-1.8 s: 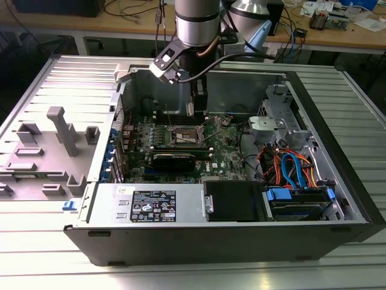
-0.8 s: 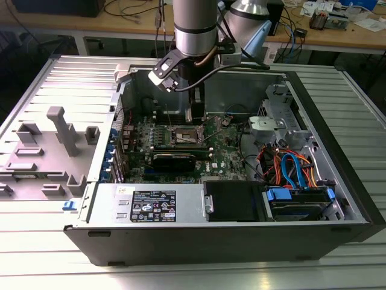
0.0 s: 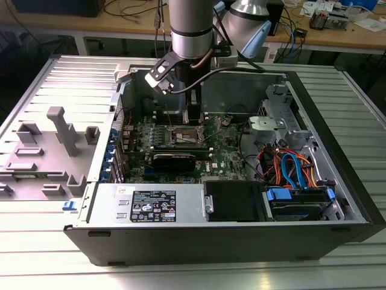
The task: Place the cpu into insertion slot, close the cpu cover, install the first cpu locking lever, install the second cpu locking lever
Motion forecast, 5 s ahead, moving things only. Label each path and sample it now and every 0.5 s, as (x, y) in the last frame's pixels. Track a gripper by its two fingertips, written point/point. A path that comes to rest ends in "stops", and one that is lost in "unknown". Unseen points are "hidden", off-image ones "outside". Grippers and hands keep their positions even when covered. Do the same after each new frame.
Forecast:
silver CPU chip: (190, 117) (190, 117) (190, 117) (189, 119) (188, 122) (187, 125) (186, 128) (186, 131) stops
gripper: (194, 124)/(193, 112) (194, 124)/(193, 112) (194, 124)/(193, 112) (193, 126)/(193, 113) (190, 129)/(190, 117) (189, 132)/(188, 120) (188, 135)/(187, 123) (187, 138)/(186, 126) (187, 140)/(186, 128) stops

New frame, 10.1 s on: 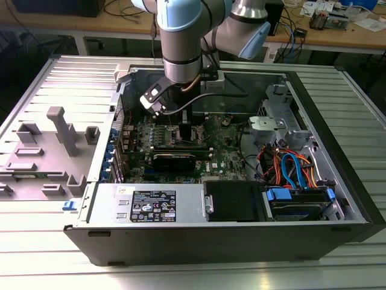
gripper: (187, 141)/(186, 127) (187, 139)/(186, 125) (187, 135)/(187, 129) (186, 132)/(186, 132) (186, 132)/(186, 131) stops

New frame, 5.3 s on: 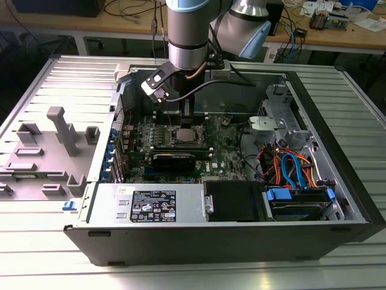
gripper: (186, 128)/(186, 128) (186, 126)/(186, 126) (186, 125)/(186, 125) (186, 125)/(186, 125) (186, 124)/(186, 124) (186, 124)/(186, 123) (186, 123)/(186, 122) (186, 122)/(186, 122) stops

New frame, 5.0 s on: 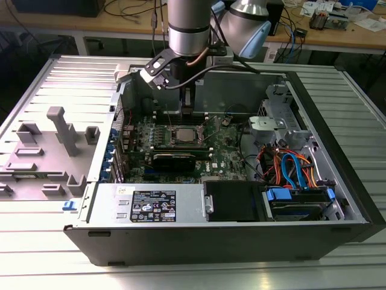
gripper: (187, 119)/(187, 119) (187, 117)/(187, 117) (187, 117)/(187, 117) (187, 117)/(187, 117) (188, 117)/(188, 117) (191, 117)/(191, 117) (193, 117)/(193, 117) (195, 117)/(195, 117) (197, 117)/(197, 117) stops

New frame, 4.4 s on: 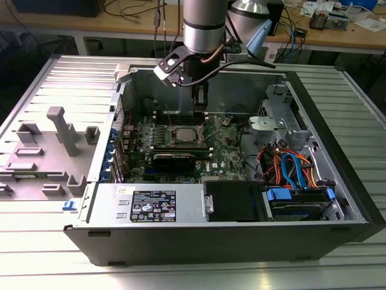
gripper: (198, 117)/(198, 117) (199, 117)/(199, 117) (200, 117)/(200, 117) (202, 117)/(202, 117) (203, 117)/(203, 117) (205, 117)/(205, 117) (207, 117)/(207, 117) (208, 117)/(208, 117) (210, 117)/(210, 117) stops

